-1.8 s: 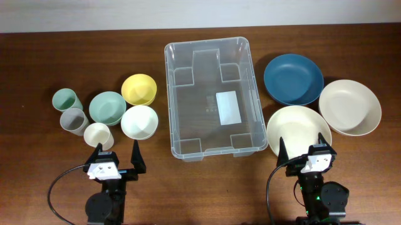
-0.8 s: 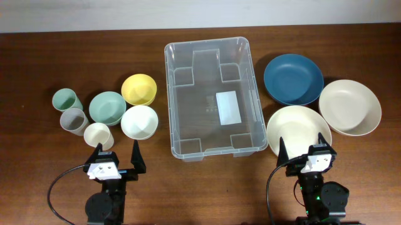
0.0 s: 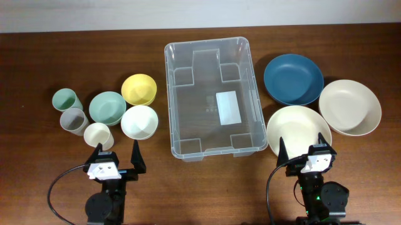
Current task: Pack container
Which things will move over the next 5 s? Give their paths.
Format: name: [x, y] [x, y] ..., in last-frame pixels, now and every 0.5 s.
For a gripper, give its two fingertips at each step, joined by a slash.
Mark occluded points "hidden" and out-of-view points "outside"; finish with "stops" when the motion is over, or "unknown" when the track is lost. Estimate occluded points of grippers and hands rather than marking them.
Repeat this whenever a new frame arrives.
robot's right gripper: [282, 138]/[317, 135] [282, 138]/[317, 135] [282, 138]/[317, 135] [282, 138]/[317, 135] [282, 138]/[317, 135] [282, 138]/[317, 135] [282, 138]/[317, 135] [282, 138]/[317, 135] [283, 138]/[318, 135] [292, 133]/[324, 137] [325, 107]/[362, 121]

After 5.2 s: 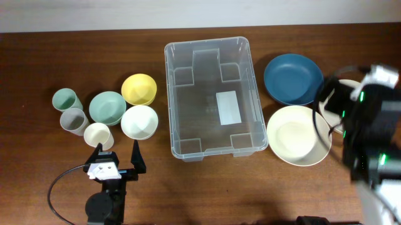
robot's right gripper: [332, 76]/[370, 90] [332, 43]/[370, 48] [323, 62]/[356, 60] [311, 75]/[339, 71] [306, 80]/[330, 76] [302, 85]/[324, 80] [307, 78]/[321, 74] [317, 76]/[326, 74] [318, 75]/[328, 74] [318, 75]/[319, 75] [320, 62]/[320, 62]

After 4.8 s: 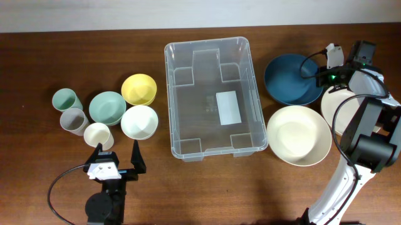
large blue bowl: [293, 79] [300, 65] [304, 58] [304, 58] [301, 60] [296, 63] [298, 50] [268, 34] [233, 39] [215, 65] [207, 75]
robot's right gripper: [317, 74]/[317, 74] [337, 31]/[337, 31] [334, 37]/[348, 38] [318, 59]/[334, 63] [314, 69]/[326, 73] [319, 68]/[319, 68] [321, 57]/[321, 57] [324, 7]/[324, 7] [243, 43]/[243, 43] [242, 46]/[242, 46] [227, 63]/[227, 63]

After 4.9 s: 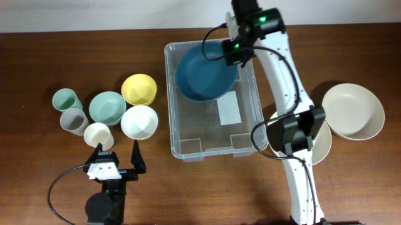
large blue bowl: [207, 72] [209, 88] stops
robot's right gripper: [230, 60]/[230, 60] [219, 62]/[231, 59] [227, 46]/[240, 44] [334, 32]/[350, 38] outside outside [395, 128]/outside [378, 126]/[391, 142] [367, 129]/[379, 143] [370, 129]/[378, 139] [371, 133]/[371, 133]

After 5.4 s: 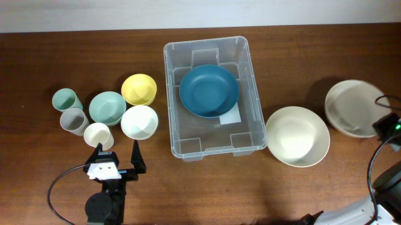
large beige bowl: [357, 108] [302, 82] [247, 56] [211, 60] [206, 75] [208, 83] [210, 88] stops
robot's right gripper: [381, 124]/[381, 124] [394, 67]/[394, 67] [286, 29]/[286, 29] [231, 54]/[231, 54] [230, 63]/[230, 63] [229, 70]/[229, 70] [221, 69]/[234, 66] [275, 27]/[298, 25] [328, 37]/[356, 43] [363, 38]/[397, 49] [345, 122]/[381, 136]

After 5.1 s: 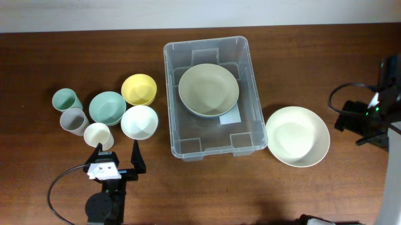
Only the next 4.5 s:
large cream bowl: [298, 136] [298, 136] [298, 136] [298, 136] [298, 136] [298, 136] [308, 123] [318, 84] [283, 48] [229, 51]
robot's right gripper: [344, 127]/[378, 143] [328, 142]/[354, 158] [313, 143]/[336, 155] [311, 145]/[327, 153] [315, 145]/[324, 149] [316, 143]/[323, 146] [320, 143]/[320, 143] [373, 84]/[373, 84] [298, 32]/[298, 32] [236, 56]/[236, 56]

